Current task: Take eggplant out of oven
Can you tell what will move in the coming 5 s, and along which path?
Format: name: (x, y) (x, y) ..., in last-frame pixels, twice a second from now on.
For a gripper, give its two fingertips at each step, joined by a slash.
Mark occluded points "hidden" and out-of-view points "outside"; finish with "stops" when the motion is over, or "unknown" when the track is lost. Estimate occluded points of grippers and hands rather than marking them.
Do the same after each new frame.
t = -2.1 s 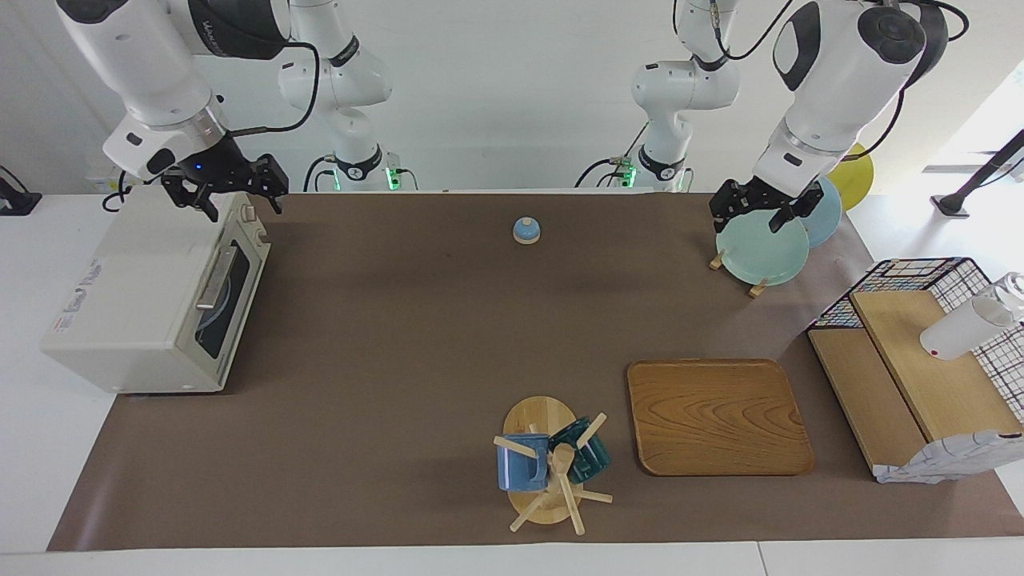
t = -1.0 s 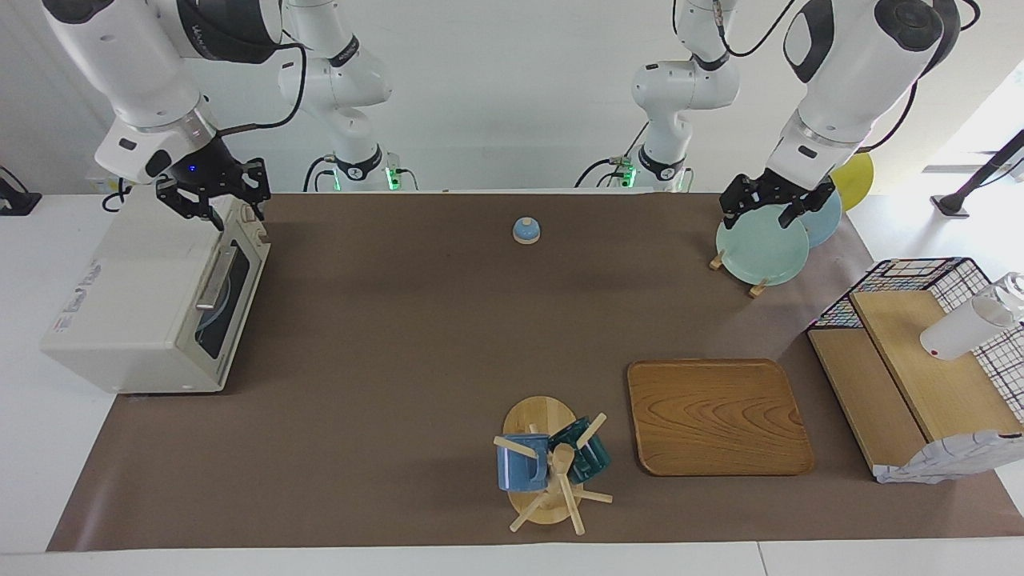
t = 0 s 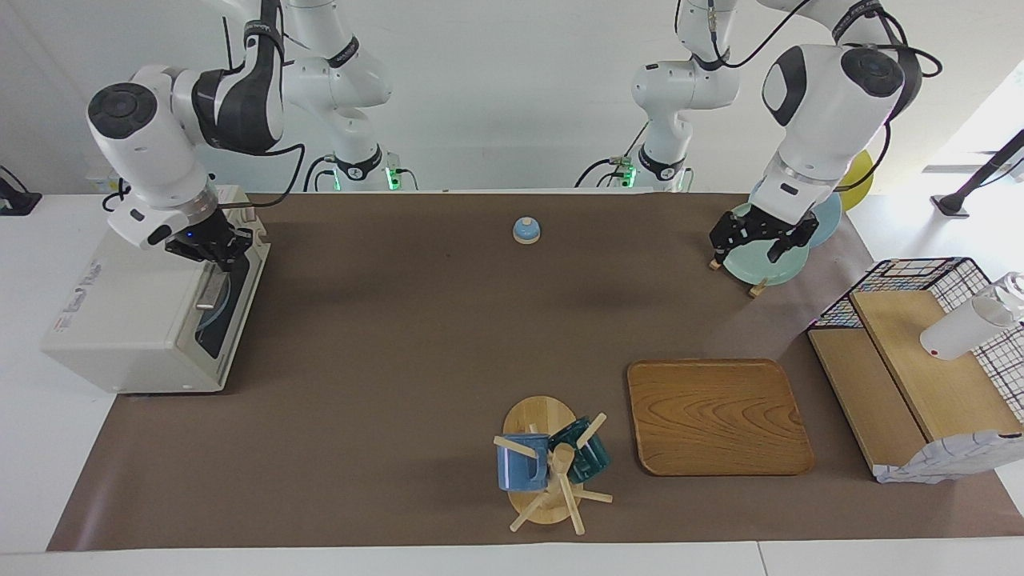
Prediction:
purple eggplant: hidden hidden hidden hidden (213, 299) (220, 300) (221, 302) (221, 304) (225, 309) (268, 314) (379, 309)
light blue plate: (211, 298) (211, 298) (211, 298) (215, 298) (221, 299) (226, 300) (228, 301) (231, 302) (234, 305) (280, 308) (398, 302)
oven door with glass window: (222, 298) (222, 298) (227, 298) (244, 304) (268, 314) (277, 321) stops
robot's left gripper: (722, 259)/(772, 257) (700, 282)/(747, 281) (681, 288)/(727, 288) stops
robot's right gripper: (226, 267)/(226, 267) (222, 272)/(222, 272) (226, 274)/(227, 273) (273, 287)/(273, 287) (318, 314)/(318, 313) (326, 319)/(327, 319) (320, 308)/(327, 307) (256, 297)/(282, 293) (273, 304)/(291, 301) (306, 296)/(308, 295) (445, 280)/(446, 280)

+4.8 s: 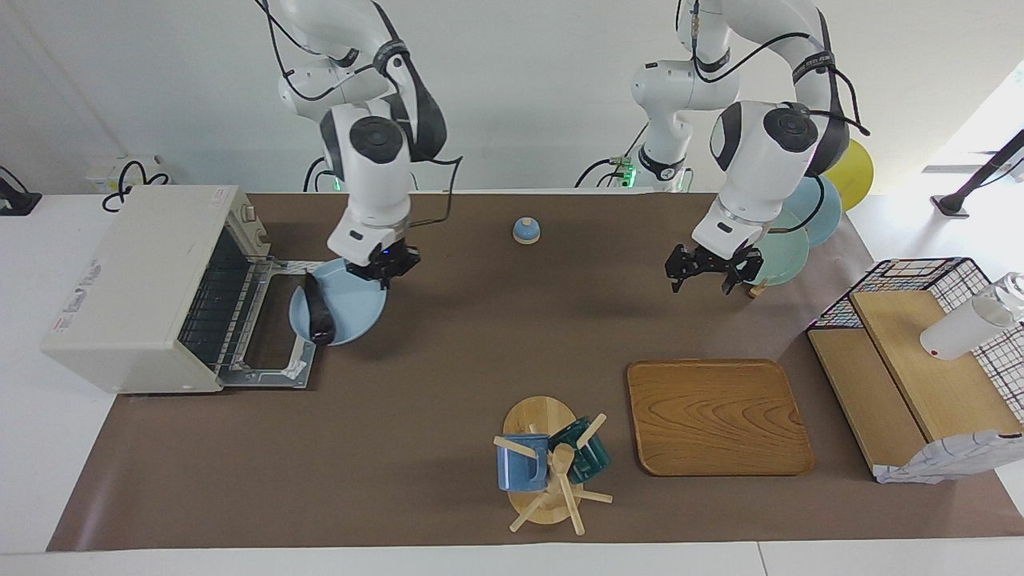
purple eggplant: (318, 312) (461, 306) (504, 301) (506, 302) (506, 302) (506, 302) (506, 302) (506, 302) (505, 304) (537, 314) (647, 345)
light blue plate: (338, 304) (478, 299) (518, 296) stops
oven door with glass window: (278, 323) (278, 323) (278, 323) (278, 323) (278, 323) (278, 323) (278, 323) (278, 323) (267, 313) (237, 301) (222, 298)
robot's left gripper: (677, 290)/(724, 292) (679, 291)/(726, 292) (691, 300)/(738, 300) (690, 301)/(737, 300) (651, 296)/(697, 295) (531, 296)/(573, 296) (480, 303)/(520, 303) (486, 307)/(515, 307) (489, 308)/(513, 308) (509, 318)/(525, 316) (643, 348)/(660, 345)
robot's right gripper: (379, 287)/(380, 287) (519, 290)/(520, 290) (558, 291)/(559, 291) (533, 292)/(556, 292) (416, 312)/(419, 312) (372, 325)/(373, 325) (342, 328)/(342, 328) (325, 325)/(325, 325) (316, 317)/(317, 317) (233, 280)/(233, 280) (222, 245)/(222, 245)

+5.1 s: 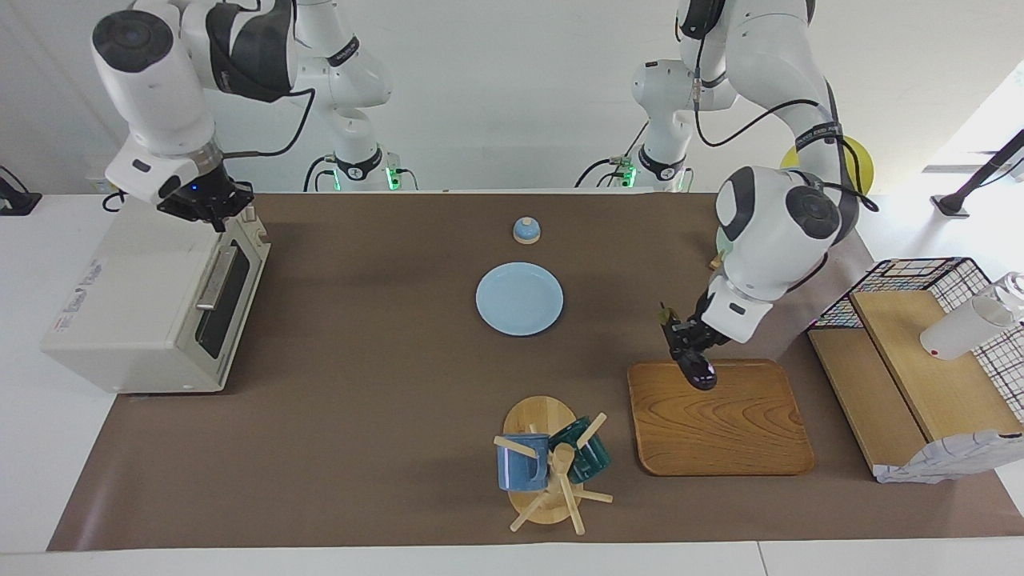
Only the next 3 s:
purple eggplant: (690, 357) (720, 406) stops
robot's left gripper: (677, 357)/(694, 355) (709, 407)/(727, 405) (717, 412)/(735, 410) (711, 408)/(756, 404) (764, 336)/(816, 329) (772, 232)/(824, 223) (743, 228)/(792, 222)
robot's right gripper: (218, 227)/(220, 226) (218, 213)/(243, 210) (223, 211)/(282, 206) (213, 215)/(271, 211) stops

